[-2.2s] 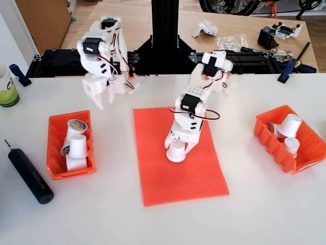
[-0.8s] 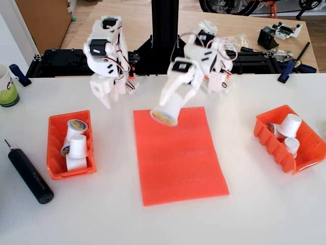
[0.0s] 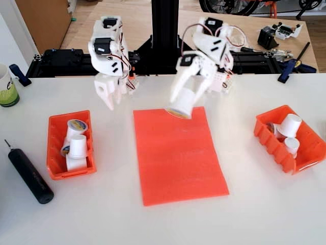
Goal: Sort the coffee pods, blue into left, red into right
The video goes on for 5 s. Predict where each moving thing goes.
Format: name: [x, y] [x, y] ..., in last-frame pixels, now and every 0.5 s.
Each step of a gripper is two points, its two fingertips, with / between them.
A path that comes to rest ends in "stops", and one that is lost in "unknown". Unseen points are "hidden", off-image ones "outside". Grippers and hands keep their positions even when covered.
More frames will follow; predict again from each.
white coffee pod with red lid: [182, 104] [188, 91] [242, 80] [304, 72] [319, 89] [313, 117] [313, 155] [321, 181] [323, 185] stops
left gripper: [112, 110]/[118, 103] [114, 104]/[120, 97] [118, 111]/[122, 105] [128, 119]/[130, 114] [138, 119]/[139, 115] [145, 117]/[146, 112] [149, 116]/[151, 112] [151, 118]/[153, 113] [153, 119]/[156, 114] [155, 115]/[159, 110] [157, 110]/[163, 105]
right gripper: [172, 101]/[192, 105] [181, 86]/[195, 92] [233, 79]/[251, 79] [296, 76]/[311, 70] [311, 93]/[324, 88] [303, 120]/[321, 115] [299, 135]/[324, 130] [285, 133]/[303, 131] [223, 128]/[230, 132] [202, 127]/[210, 131] [195, 127]/[205, 131]

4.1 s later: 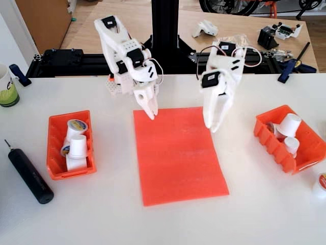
left gripper: [153, 119]/[156, 114] [155, 114]/[160, 109] [157, 109]/[164, 104] [160, 104]/[167, 99] [158, 106]/[165, 101] [156, 106]/[161, 103] [154, 101]/[157, 98] [154, 91]/[157, 88] [155, 91]/[159, 88] [156, 96]/[160, 93] [156, 97]/[160, 93]
right gripper: [208, 127]/[213, 132] [201, 127]/[209, 131] [193, 127]/[204, 131] [216, 132]/[232, 135] [290, 144]/[313, 146] [315, 153]/[322, 149] [315, 147]/[325, 142] [286, 132]/[304, 134] [269, 126]/[284, 134] [266, 120]/[277, 129] [262, 110]/[273, 122]

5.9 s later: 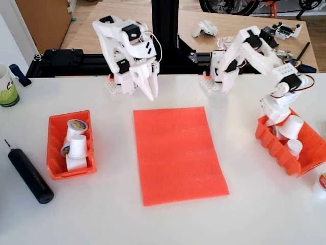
orange bin with white label: [292, 142] [276, 144] [259, 145] [251, 146] [245, 147] [239, 148] stops
white coffee pod: [291, 128] [276, 129] [260, 131] [252, 136] [246, 143] [240, 150] stops
white coffee pod: [293, 150] [276, 152] [258, 154] [249, 158] [242, 161] [235, 165] stops
white coffee pod: [280, 132] [265, 134] [250, 135] [243, 136] [238, 136] [233, 137] stops
left gripper: [152, 101]/[156, 97] [152, 103]/[155, 99] [151, 105]/[155, 101] [150, 106]/[154, 103] [149, 107]/[153, 104] [148, 108]/[152, 105] [147, 108]/[151, 106] [147, 109]/[151, 106] [147, 111]/[151, 108] [146, 110]/[150, 107] [156, 102]/[160, 99]
right gripper: [261, 115]/[267, 125] [247, 117]/[252, 125] [234, 118]/[236, 126] [226, 114]/[231, 124] [221, 108]/[228, 123] [215, 102]/[226, 121] [243, 117]/[261, 133] [280, 137]/[306, 149] [297, 147]/[325, 155] [292, 153]/[323, 157] [301, 165]/[322, 162]

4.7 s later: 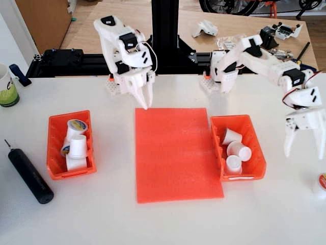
white coffee pod with red lid: [323, 185] [323, 185] [323, 185] [323, 185] [324, 184] hidden hidden [306, 98] [268, 93] [243, 121] [235, 122]
left gripper: [146, 109]/[150, 106] [164, 98]/[166, 95] [176, 90]/[178, 86] [180, 86]/[182, 83] [181, 85]/[183, 82] [181, 86]/[182, 83] [177, 85]/[180, 81] [172, 80]/[175, 76] [163, 74]/[167, 70] [155, 73]/[159, 69] [154, 76]/[158, 72]
right gripper: [287, 156]/[320, 159] [311, 171]/[324, 165] [324, 183]/[325, 172] [318, 192]/[325, 181] [323, 200]/[325, 185] [325, 195]/[325, 182] [321, 153]/[325, 144] [296, 113]/[309, 104] [253, 106]/[275, 96] [229, 129]/[250, 121] [221, 127]/[243, 121]

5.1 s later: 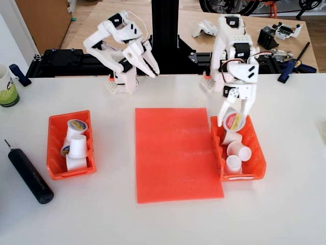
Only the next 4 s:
white coffee pod with red lid: [234, 120] [227, 136] stops
left gripper: [154, 77]/[158, 73] [156, 78]/[161, 73] [137, 85]/[143, 82] [116, 96]/[125, 95] [123, 115]/[126, 113] [126, 118]/[128, 116] stops
right gripper: [220, 126]/[243, 119] [213, 117]/[239, 119] [235, 84]/[258, 81] [234, 88]/[248, 84] [235, 108]/[237, 109] [220, 111]/[221, 113] [216, 112]/[218, 114] stops

